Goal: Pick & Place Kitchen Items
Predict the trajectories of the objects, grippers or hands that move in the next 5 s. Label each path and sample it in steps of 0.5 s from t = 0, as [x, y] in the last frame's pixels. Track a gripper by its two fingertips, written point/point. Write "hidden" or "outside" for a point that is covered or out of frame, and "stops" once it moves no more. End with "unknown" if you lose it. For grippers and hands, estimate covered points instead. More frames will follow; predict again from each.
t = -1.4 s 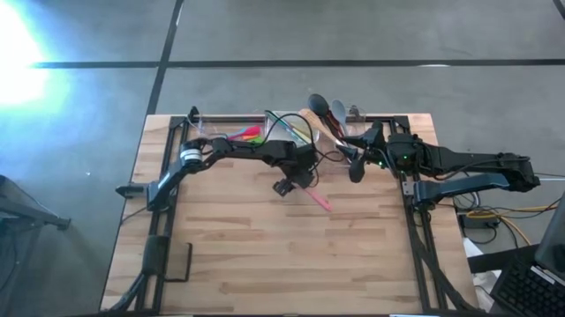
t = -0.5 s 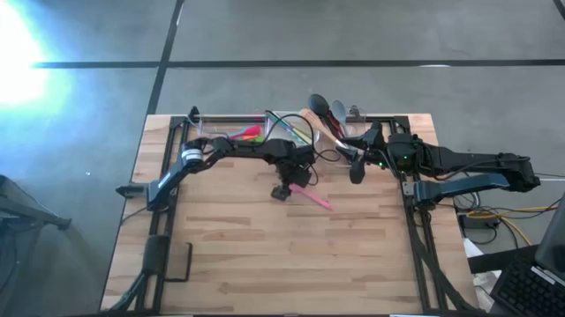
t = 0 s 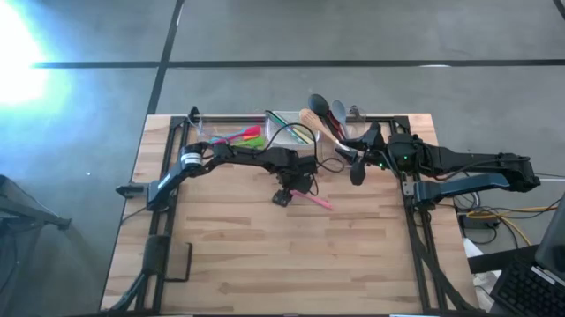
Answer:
pink silicone spatula: [311, 198] [309, 199] [307, 200] [305, 201] [306, 201] [306, 202] [305, 203] [304, 204] [302, 205] [299, 206] [298, 207]
robot's left gripper: [290, 188]/[284, 200] [287, 191]/[284, 197] [281, 196]/[281, 196] [284, 194]/[282, 197] [296, 185]/[287, 195] [289, 188]/[278, 196] [285, 191]/[275, 197] [282, 192]/[280, 194] [283, 191]/[281, 193] [280, 189]/[279, 190] [279, 189]/[278, 190]
robot's right gripper: [335, 149]/[338, 143] [334, 152]/[337, 145] [334, 152]/[337, 145] [334, 152]/[337, 145] [334, 153]/[337, 146] [335, 156]/[337, 149] [334, 156]/[337, 149] [334, 155]/[337, 148] [334, 154]/[336, 148] [333, 160]/[335, 153] [335, 197]/[338, 190]

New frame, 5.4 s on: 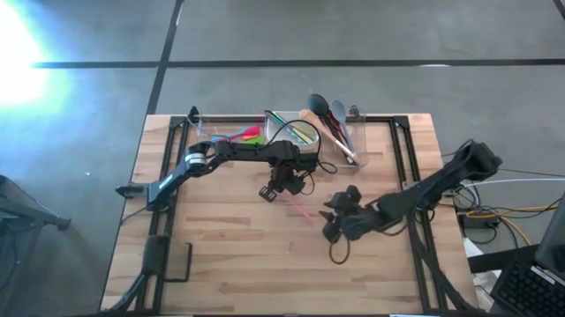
pink silicone spatula: [298, 207] [298, 206] [298, 206] [298, 204] [299, 203] [312, 200] [303, 187] [295, 174] [281, 163] [267, 151] [264, 151]
robot's left gripper: [279, 188]/[278, 189] [280, 188]/[279, 189] [280, 188]/[279, 189] [280, 188]/[279, 188] [282, 184]/[278, 189] [271, 173]/[269, 179] [269, 153]/[270, 160] [245, 141]/[246, 148] [250, 142]/[247, 153] [265, 142]/[262, 157] [281, 147]/[277, 162]
robot's right gripper: [321, 211]/[325, 204] [305, 214]/[312, 206] [300, 215]/[306, 207] [298, 211]/[300, 208] [303, 207]/[303, 207] [320, 210]/[321, 209] [330, 194]/[330, 194] [306, 183]/[306, 183] [280, 172]/[280, 172] [269, 163]/[269, 162] [267, 163]/[267, 163]

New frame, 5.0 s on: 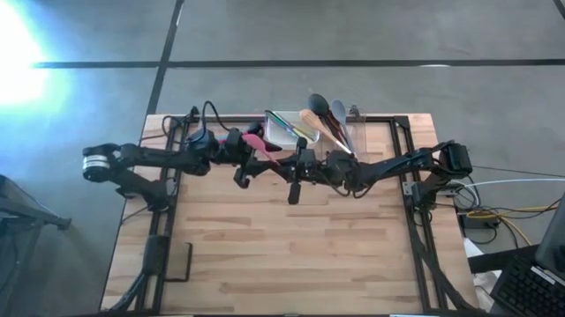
pink silicone spatula: [264, 151] [262, 153] [258, 150] [251, 144] [245, 136] [239, 129] [235, 127] [233, 137] [234, 141] stops
robot's left gripper: [281, 147]/[277, 162] [280, 157]/[279, 157] [275, 159]/[275, 159] [261, 138]/[261, 138] [244, 118]/[245, 118] [241, 122]/[241, 122] [238, 126]/[238, 126] [236, 137]/[236, 137] [237, 138]/[237, 140] [233, 125]/[236, 133] [249, 136]/[250, 142]
robot's right gripper: [267, 163]/[267, 163] [267, 166]/[267, 165] [280, 169]/[282, 162] [310, 177]/[313, 169] [313, 176]/[315, 171] stops

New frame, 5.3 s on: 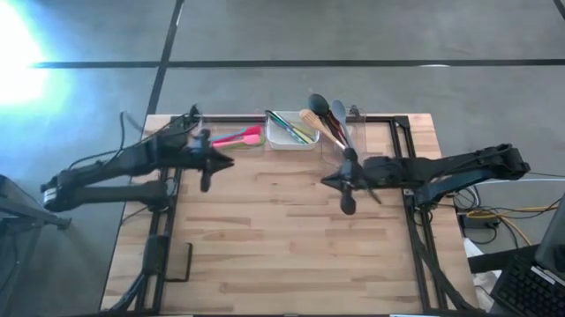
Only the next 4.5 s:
robot's left gripper: [235, 159]/[235, 162] [231, 171]/[231, 171] [232, 175]/[232, 175] [231, 176]/[231, 177] [223, 180]/[223, 181] stops
robot's right gripper: [320, 181]/[320, 180] [344, 177]/[344, 177] [355, 183]/[355, 182] [351, 190]/[351, 190] [353, 189]/[353, 189] [358, 185]/[358, 185] stops

